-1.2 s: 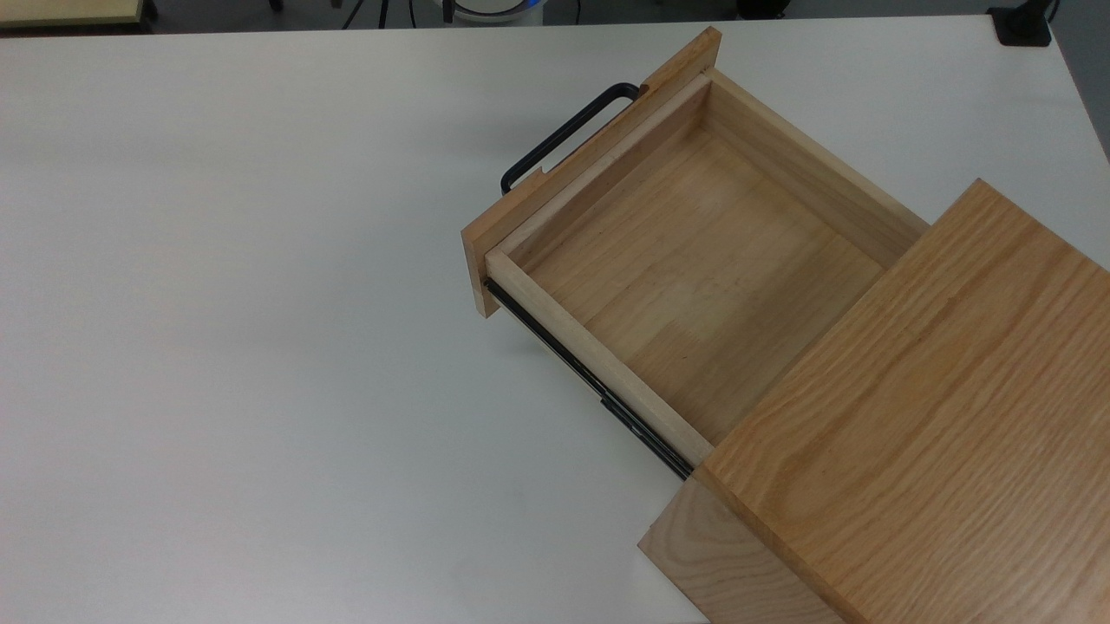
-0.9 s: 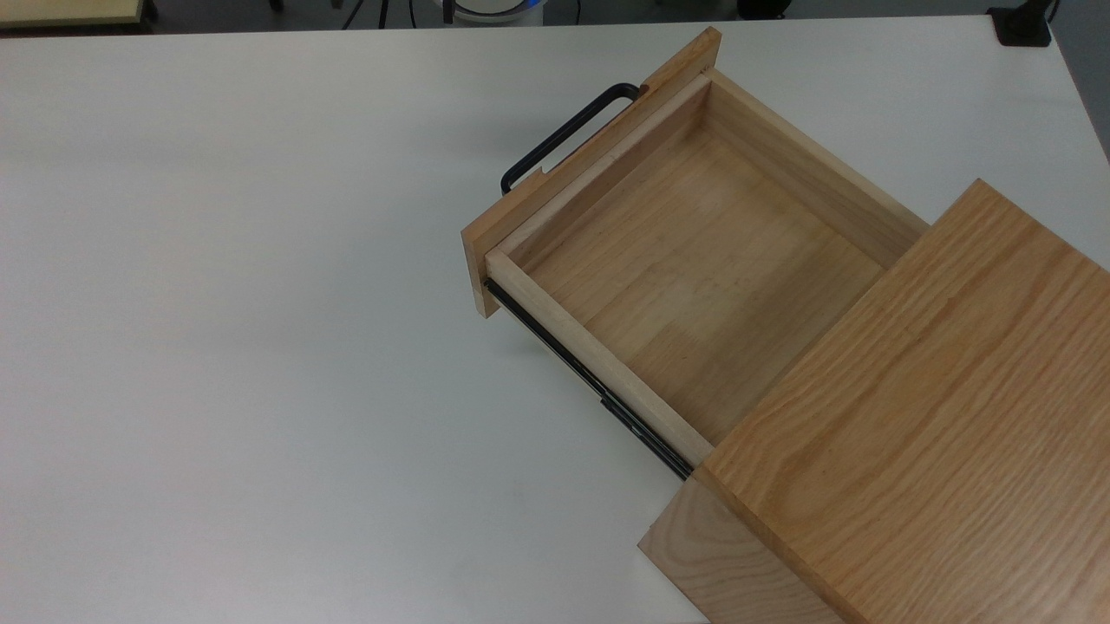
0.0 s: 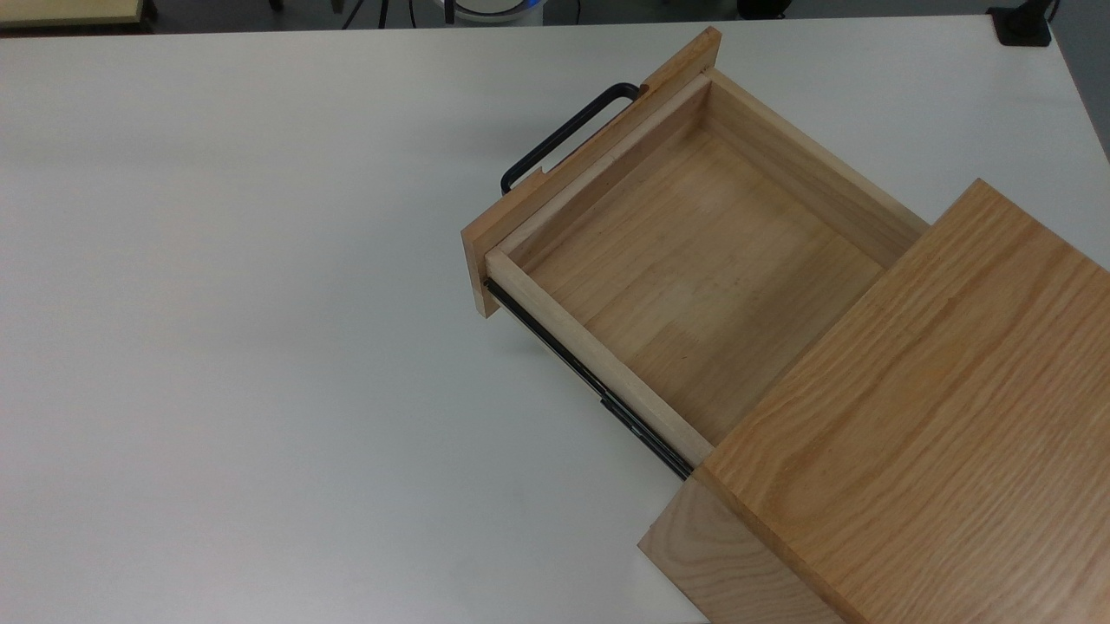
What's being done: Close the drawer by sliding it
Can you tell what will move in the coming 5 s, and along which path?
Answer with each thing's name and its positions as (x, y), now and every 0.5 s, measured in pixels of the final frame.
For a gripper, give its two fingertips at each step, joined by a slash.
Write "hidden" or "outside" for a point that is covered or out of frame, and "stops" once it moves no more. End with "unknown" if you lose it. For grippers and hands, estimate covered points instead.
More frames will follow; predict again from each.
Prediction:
wooden drawer with black handle: (711, 258) (711, 258) (715, 261) (762, 298) (830, 353) (899, 408) (949, 450) (958, 458) stops
gripper: (347, 10)/(449, 19) (375, 53)/(466, 45) (519, 134)/(532, 136) (571, 182)/(572, 182) (620, 267)/(621, 268) (690, 306)/(690, 306) (771, 314)/(772, 314) (792, 328)/(793, 328) (804, 336)/(804, 336) (805, 340)/(806, 340) (695, 260)/(739, 280)

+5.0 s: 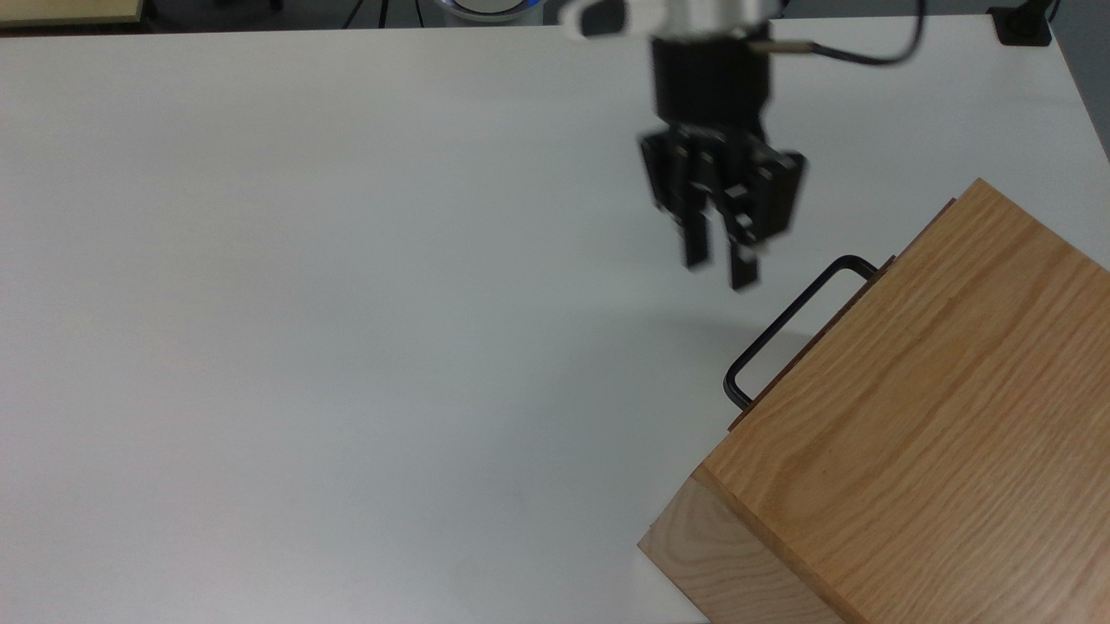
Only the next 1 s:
gripper: (702, 267)/(744, 285) (526, 0)/(605, 37) outside

